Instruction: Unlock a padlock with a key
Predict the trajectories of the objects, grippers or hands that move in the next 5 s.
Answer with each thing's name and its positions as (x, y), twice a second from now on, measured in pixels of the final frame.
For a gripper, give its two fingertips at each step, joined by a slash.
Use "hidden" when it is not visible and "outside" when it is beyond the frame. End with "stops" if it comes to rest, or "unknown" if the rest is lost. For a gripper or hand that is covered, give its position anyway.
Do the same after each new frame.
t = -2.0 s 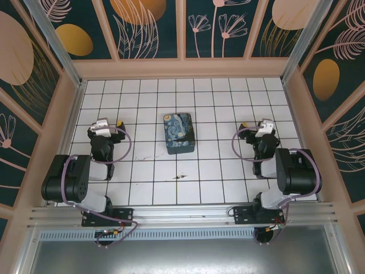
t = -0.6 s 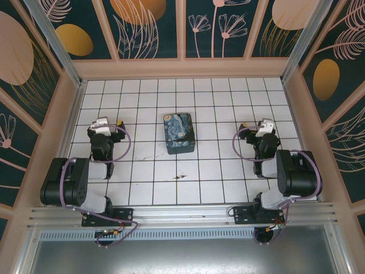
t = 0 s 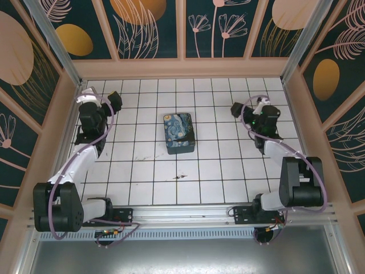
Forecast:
blue Starry Night tin box: (179, 133) (177, 133) (159, 132) (159, 132) (160, 131) (165, 131) (173, 133) (181, 132) (183, 131) stops
small blue padlock: hidden hidden (175, 136) (175, 136) (175, 137) (176, 140) (177, 147) (183, 146) stops
robot's left gripper: (93, 99)/(112, 91) (104, 100)/(120, 90) (108, 110)/(123, 99) (126, 134)/(138, 122) (141, 144)/(153, 132) (144, 135)/(156, 123) (152, 127)/(165, 116) (162, 122)/(175, 112) (164, 120)/(177, 110) (166, 116)/(180, 108) (156, 111)/(171, 103)
robot's right gripper: (234, 102)/(249, 105) (175, 132)/(189, 134) (166, 111)/(180, 113) (164, 98)/(178, 100) (160, 102)/(172, 105) (162, 111)/(173, 114) (175, 121)/(186, 125) (185, 120)/(196, 125) (186, 120)/(198, 125) (195, 112)/(208, 118) (197, 129)/(208, 131)

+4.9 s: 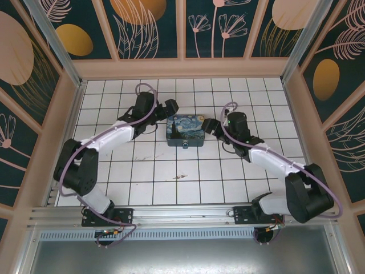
robot's left gripper: (160, 111)/(175, 103) (145, 127)/(160, 119) (134, 136)/(148, 126) (136, 139)/(150, 129) (136, 139)/(150, 129) (138, 140)/(151, 130) (139, 139)/(152, 129) (139, 140)/(153, 130) (140, 140)/(153, 130) (141, 141)/(155, 131) (144, 140)/(157, 131)
robot's right gripper: (202, 121)/(214, 125) (181, 159)/(190, 156) (176, 165)/(184, 161) (173, 167)/(181, 163) (169, 174)/(176, 169) (169, 179)/(177, 172) (169, 182)/(177, 174) (169, 182)/(173, 177) (169, 180)/(169, 180) (174, 172)/(174, 172) (174, 162)/(174, 162)

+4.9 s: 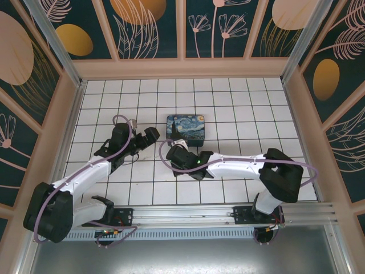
small keys on a ring: hidden hidden hidden hidden (191, 151) (191, 151) hidden hidden hidden (190, 168) hidden
robot's left gripper: (144, 140)/(157, 131) (149, 140)/(161, 131) (153, 138)/(165, 131) (151, 140)/(163, 133) stops
robot's right gripper: (173, 162)/(173, 162) (175, 154)/(175, 154) (181, 136)/(181, 136) (182, 147)/(190, 146) (184, 147)/(193, 146) (181, 139)/(190, 139) (180, 145)/(189, 144) (180, 154)/(188, 153) (180, 163)/(187, 162) (184, 157)/(191, 156) (179, 164)/(186, 161)

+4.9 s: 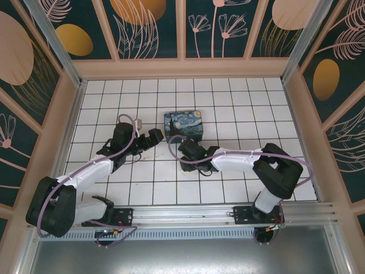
robot's right gripper: (180, 163)/(187, 160) (179, 167)/(185, 164) (179, 168)/(185, 165) (181, 168)/(183, 166) (181, 166)/(181, 166) (179, 162)/(179, 162) (175, 166)/(185, 163) (177, 168)/(184, 166) (179, 167)/(186, 165) (180, 166)/(187, 164) (186, 166)/(192, 165)

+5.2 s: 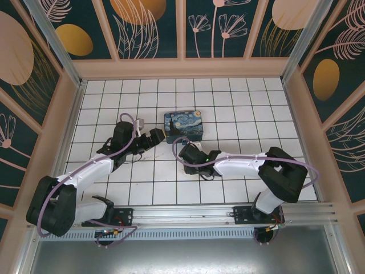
robot's right gripper: (184, 165)/(191, 163) (179, 165)/(187, 163) (180, 166)/(187, 164) (189, 168)/(196, 167) (184, 166)/(193, 164) (178, 166)/(188, 163) (179, 166)/(189, 163) (180, 167)/(189, 164) (180, 167)/(189, 164) (188, 167)/(197, 165) (196, 170)/(205, 168)

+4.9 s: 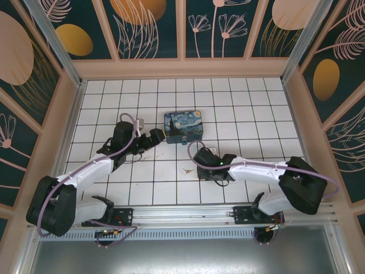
small keys on a ring: (188, 171) hidden hidden hidden hidden hidden hidden hidden hidden hidden (188, 139)
robot's left gripper: (152, 141)/(164, 133) (152, 141)/(164, 133) (152, 141)/(164, 133) (152, 141)/(164, 133) (152, 141)/(164, 133) (152, 141)/(164, 133) (152, 141)/(164, 133) (154, 141)/(165, 134) (160, 140)/(168, 133) (169, 136)/(171, 128) (174, 134)/(175, 127)
robot's right gripper: (198, 171)/(207, 170) (186, 170)/(194, 165) (181, 171)/(188, 166) (180, 172)/(188, 167) (178, 173)/(185, 168) (182, 172)/(185, 169) (180, 170)/(180, 170) (185, 169)/(185, 169) (188, 162)/(188, 162) (186, 140)/(186, 140) (183, 127)/(183, 127)

